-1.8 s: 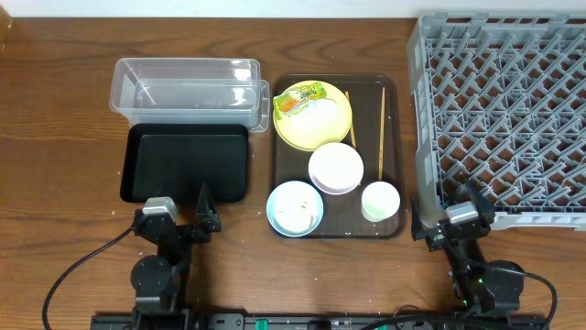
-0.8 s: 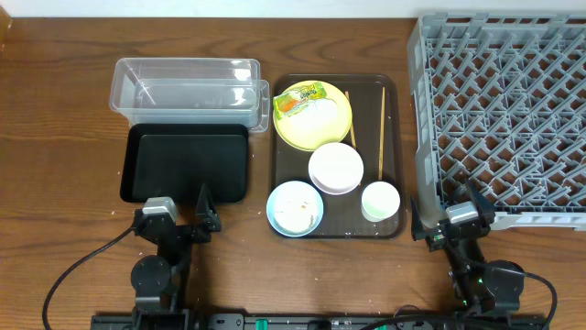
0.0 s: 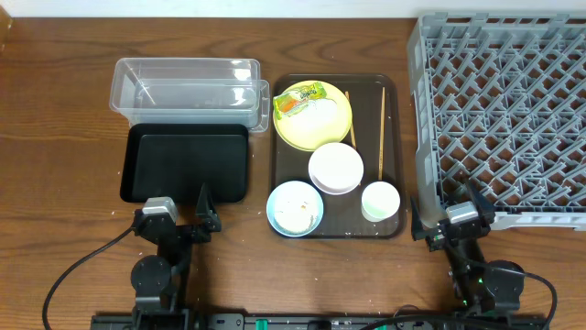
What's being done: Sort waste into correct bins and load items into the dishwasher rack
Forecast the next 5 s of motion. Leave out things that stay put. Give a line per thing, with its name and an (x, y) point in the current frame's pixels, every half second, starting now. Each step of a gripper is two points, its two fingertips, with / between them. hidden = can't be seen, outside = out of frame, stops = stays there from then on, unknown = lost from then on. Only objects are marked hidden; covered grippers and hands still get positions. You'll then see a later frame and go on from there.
green snack wrapper: (299, 99) (299, 99) (299, 99) (299, 99) (299, 99) (299, 99) (299, 99) (299, 99) (300, 102) (283, 98) (255, 88)
crumpled white napkin: (316, 114) (316, 114) (316, 114) (316, 114) (316, 114) (316, 114) (316, 114) (316, 114) (318, 113) (303, 103) (276, 88)
robot's left gripper: (162, 189)/(206, 186) (162, 189)/(206, 186) (163, 188)/(207, 186) (162, 160)/(209, 161) (196, 91)/(242, 99) (270, 53)/(307, 75) (294, 60)/(326, 87) (294, 84)/(321, 110) (295, 97)/(317, 119) (310, 113)/(313, 116) (303, 89)/(304, 89)
robot's right gripper: (412, 197)/(463, 181) (412, 197)/(462, 181) (405, 201)/(453, 180) (408, 192)/(459, 168) (407, 148)/(455, 123) (402, 135)/(445, 116) (401, 143)/(443, 125) (401, 148)/(442, 131) stops

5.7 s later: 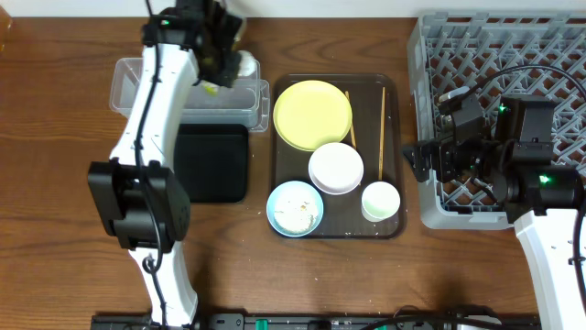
green snack wrapper: (218, 75) (201, 87) (193, 95) (194, 97) (194, 96) hidden (194, 96) stops
crumpled white napkin: (240, 68) (225, 91) (219, 103) (219, 104) (219, 104) hidden (219, 104) stops
robot's left gripper: (225, 71)/(226, 72) (201, 83)/(221, 92) (192, 74)/(221, 85) (188, 76)/(220, 87) (189, 117)/(220, 123) (242, 123)/(269, 128) (310, 144)/(332, 150) (331, 164)/(351, 170) (360, 191)/(377, 200) (362, 201)/(375, 208) (367, 204)/(368, 205)
robot's right gripper: (401, 148)/(443, 132) (401, 148)/(443, 131) (401, 148)/(443, 131) (401, 148)/(443, 131) (401, 147)/(443, 129) (401, 146)/(443, 130) (412, 139)/(457, 134) stops

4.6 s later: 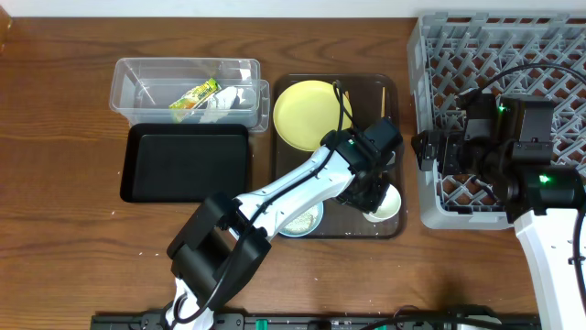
white cup: (382, 203) (378, 205) (362, 176) (350, 153) (338, 129) (331, 115) (330, 114) (342, 107) (383, 114) (437, 155) (470, 183)
robot's left gripper: (364, 202)/(372, 206) (367, 203)/(368, 203) (344, 174)/(345, 174) (319, 136)/(319, 136) (315, 121)/(315, 121) (315, 121)/(315, 121) (315, 120)/(315, 120) (314, 122)/(315, 119) (303, 116)/(306, 112) (282, 130)/(296, 129) (276, 137)/(292, 139)
robot's right gripper: (414, 140)/(459, 138) (414, 140)/(459, 138) (403, 137)/(446, 132) (380, 129)/(407, 108) (369, 134)/(383, 106) (347, 130)/(358, 104) (335, 132)/(340, 107) (333, 130)/(336, 111) (398, 112)/(414, 112) (458, 160)/(487, 168) (468, 182)/(496, 191)

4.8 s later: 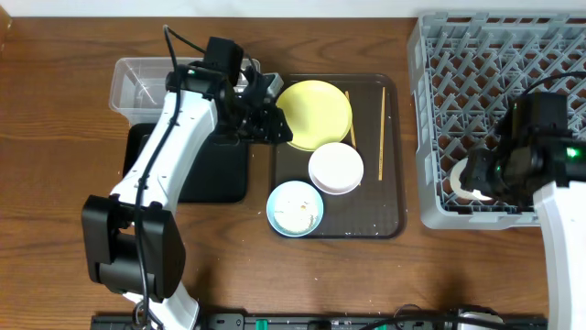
white cup: (470, 180) (470, 189) (462, 192) stops
pale pink bowl: (336, 169) (336, 169) (336, 169) (336, 169) (336, 169) (336, 169) (338, 169) (340, 170) (379, 129) (462, 63) (511, 28)
robot's left gripper: (276, 136)/(291, 137) (275, 137)/(291, 139) (275, 137)/(291, 139) (266, 127)/(284, 131) (246, 123)/(266, 124) (220, 118)/(241, 117) (219, 118)/(242, 117) (217, 118)/(244, 116) (212, 119)/(249, 116) stops
robot's right gripper: (466, 178)/(494, 187) (464, 183)/(491, 191) (451, 182)/(494, 195) (447, 138)/(487, 150) (366, 135)/(399, 134) (351, 166)/(374, 165) (357, 167)/(368, 167) (365, 171)/(365, 171) (406, 130)/(406, 130) (513, 66)/(513, 66) (522, 39)/(522, 39)

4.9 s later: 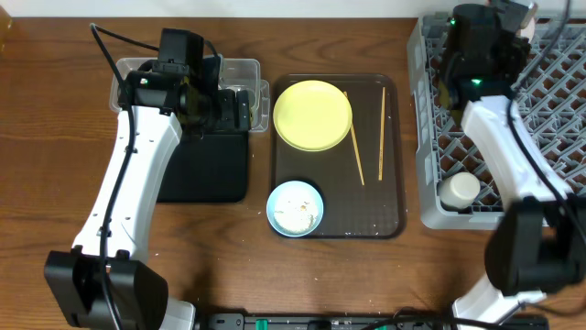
pale pink bowl: (516, 27) (493, 29) (475, 31) (455, 34) (438, 37) (442, 45) (445, 55) (444, 68) stops
robot's left gripper: (210, 119)/(251, 116) (210, 119)/(251, 116) (210, 119)/(251, 116) (210, 119)/(251, 116) (210, 119)/(251, 116) (210, 119)/(251, 116) (210, 119)/(251, 116) (210, 119)/(251, 116) (210, 119)/(251, 116) (210, 117)/(251, 114) (248, 140)/(285, 141)
robot's right gripper: (526, 40)/(526, 40) (507, 35)/(507, 35) (489, 38)/(489, 38) (461, 49)/(471, 50) (428, 54)/(441, 53) (432, 58)/(446, 59) (442, 56)/(463, 60) (428, 49)/(469, 58) (378, 44)/(428, 42) (365, 83)/(411, 80) (464, 88)/(515, 102)

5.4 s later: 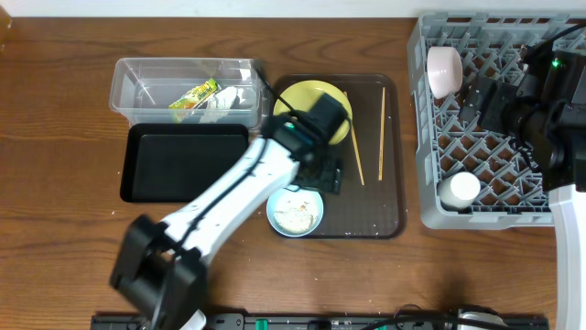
light blue bowl: (295, 209) (294, 209) (294, 209) (291, 197) (241, 169) (220, 159) (209, 154) (197, 149) (194, 148) (206, 148) (218, 148)
white rice leftovers: (295, 211) (294, 211) (294, 211) (291, 201) (239, 173) (216, 170) (203, 173) (189, 176) stops
robot's left gripper: (298, 177)/(332, 183) (310, 197)/(330, 200) (316, 204)/(322, 205) (318, 204)/(319, 204) (263, 159)/(264, 159) (208, 140)/(208, 140) (185, 132)/(185, 131) (183, 132)/(183, 131) (182, 134)/(182, 133) (177, 132)/(177, 131) (240, 140)/(241, 140)

